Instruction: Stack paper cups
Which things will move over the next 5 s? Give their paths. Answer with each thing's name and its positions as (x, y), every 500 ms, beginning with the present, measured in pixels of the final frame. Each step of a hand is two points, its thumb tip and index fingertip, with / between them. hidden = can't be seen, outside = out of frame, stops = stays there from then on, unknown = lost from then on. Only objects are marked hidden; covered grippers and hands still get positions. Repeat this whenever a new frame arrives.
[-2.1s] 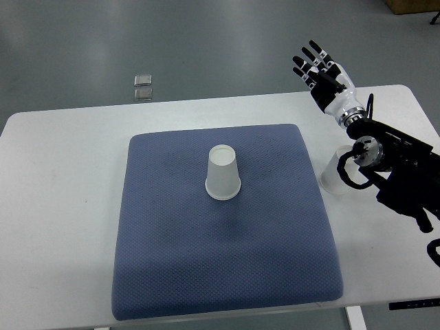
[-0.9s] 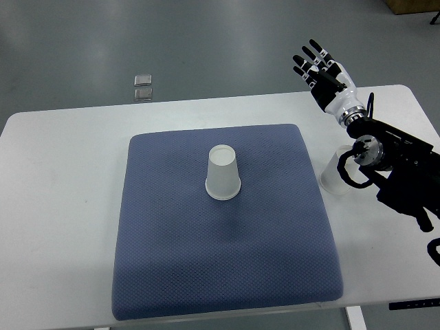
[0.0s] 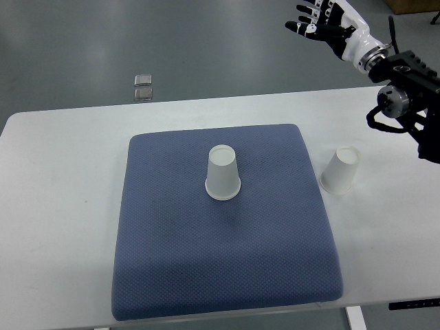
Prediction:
white paper cup: (340, 171) (340, 171) (340, 171) (340, 171) (340, 171) (340, 171) (340, 171) (339, 168) (327, 156) (291, 127) (257, 108)
white and black robot hand: (287, 25)/(302, 0) (298, 115)/(267, 73) (351, 143)/(308, 117) (356, 166)/(313, 142) (354, 176)/(313, 149) (352, 181)/(314, 153) (350, 179)/(322, 162) (347, 175)/(325, 161) (335, 162)/(312, 149) (300, 133)/(275, 122) (266, 113)/(238, 105)

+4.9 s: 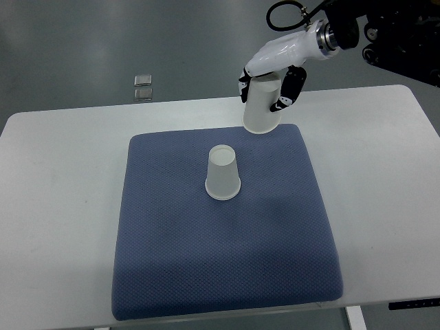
white paper cup: (263, 104) (232, 124) (227, 131) (226, 134) (226, 137) (223, 133) (224, 141) (223, 145) (223, 169) stops
white and black robot hand: (272, 109)/(244, 100) (242, 129)/(213, 123) (236, 136)/(207, 131) (236, 139)/(207, 134) (236, 142)/(208, 137) (233, 138)/(204, 132) (234, 146)/(206, 140) (236, 150)/(195, 137) (244, 150)/(194, 130) (232, 114)/(197, 71) (242, 77)/(245, 30)

